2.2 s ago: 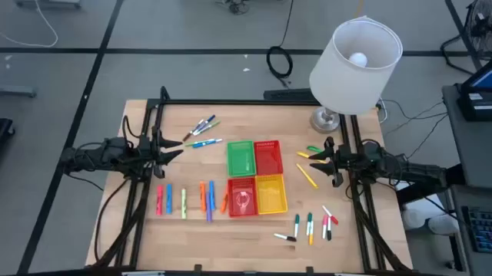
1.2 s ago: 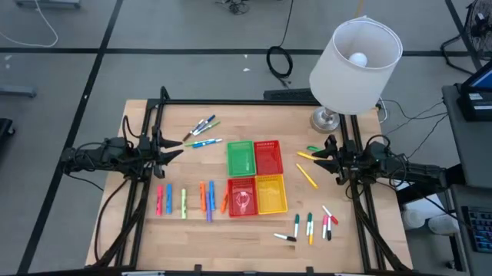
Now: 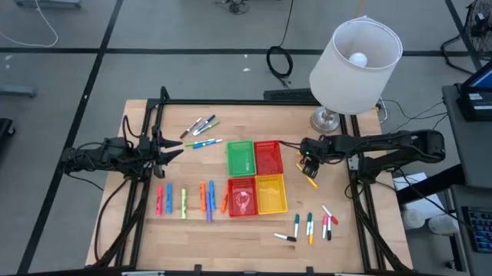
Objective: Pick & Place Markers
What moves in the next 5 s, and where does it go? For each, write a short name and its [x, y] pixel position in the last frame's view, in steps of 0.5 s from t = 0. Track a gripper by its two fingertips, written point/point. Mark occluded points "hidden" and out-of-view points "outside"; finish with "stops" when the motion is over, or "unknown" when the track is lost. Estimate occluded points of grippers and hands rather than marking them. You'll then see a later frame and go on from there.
yellow marker: [311, 158] [311, 158] [309, 159] [304, 156] [293, 151] [274, 149] [263, 151] [268, 153] [270, 155] [268, 159] [267, 160]
robot's right gripper: [306, 162]/[309, 155] [307, 162]/[311, 155] [308, 162]/[308, 162] [302, 158]/[302, 158] [290, 153]/[290, 153] [273, 144]/[273, 144] [260, 152]/[260, 152] [266, 155]/[266, 155] [268, 157]/[268, 157] [265, 158]/[267, 155] [277, 158]/[280, 153]

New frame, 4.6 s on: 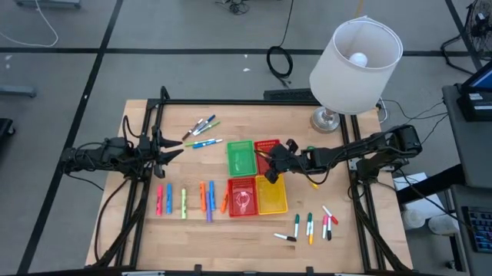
green marker: [321, 152] hidden [321, 152] [321, 153] [322, 154] [322, 155] [319, 156] [313, 158] [299, 167] [285, 169] [275, 164]
robot's right gripper: [264, 158]/[267, 155] [287, 155]/[289, 151] [308, 149]/[311, 146] [310, 150]/[313, 147] [310, 153]/[313, 149] [311, 152]/[311, 151] [310, 150]/[311, 150] [306, 151]/[306, 150] [291, 163]/[292, 162] [277, 158]/[277, 158] [257, 151]/[257, 150]

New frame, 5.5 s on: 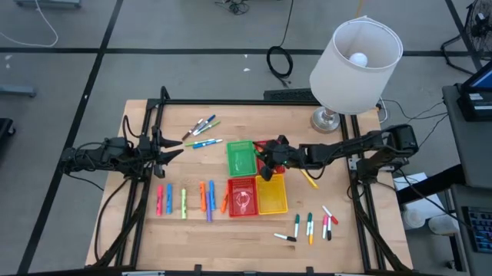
robot's right gripper: [257, 154]/[257, 153] [260, 153]/[261, 152] [260, 153]/[261, 151] [258, 154]/[261, 149] [283, 166]/[286, 160] [305, 178]/[308, 173] [307, 179]/[311, 174] [306, 182]/[309, 177] stops

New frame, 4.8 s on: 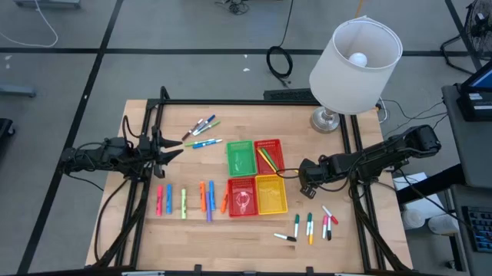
yellow marker: [306, 177] [304, 178] [303, 172] [291, 169] [279, 161] [269, 148] [265, 139] [265, 142] [266, 147] [266, 151] [267, 153]
robot's right gripper: [306, 180]/[307, 179] [304, 180]/[304, 179] [306, 177]/[306, 176] [295, 174]/[296, 173] [281, 167]/[281, 167] [268, 154]/[268, 153] [267, 144]/[267, 143] [267, 148]/[268, 147] [270, 150]/[270, 150] [268, 155]/[269, 154] [267, 159]/[268, 159]

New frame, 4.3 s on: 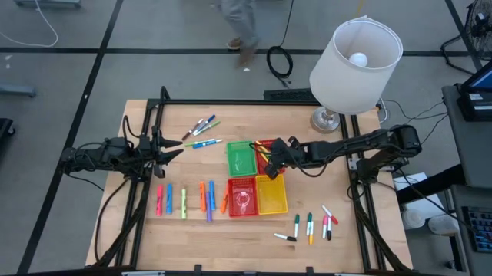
robot's right gripper: [268, 155]/[269, 154] [268, 156]/[269, 156] [266, 160]/[266, 159] [268, 161]/[269, 160] [268, 161]/[269, 160] [266, 163]/[268, 160] [282, 192]/[282, 186] [321, 203]/[323, 198] [323, 212]/[326, 208] [325, 207]/[327, 204] [325, 204]/[325, 203]

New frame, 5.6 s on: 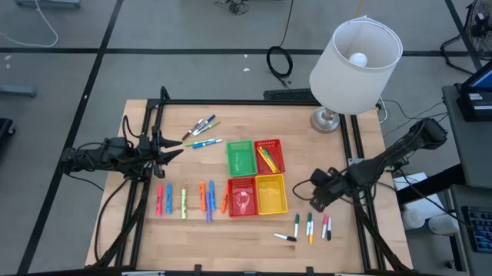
white marker with red cap: hidden hidden [291, 184] [286, 185] [279, 188] [272, 191] [267, 193] [267, 191] [267, 193] stops
robot's right gripper: [313, 194]/[313, 194] [298, 188]/[298, 187] [291, 181]/[291, 180] [282, 181]/[282, 181] [280, 181]/[280, 181] [270, 189]/[270, 188] [265, 189]/[265, 189] [265, 188]/[265, 187] [265, 189]/[265, 186] [265, 189]/[265, 185] [275, 218]/[273, 208]

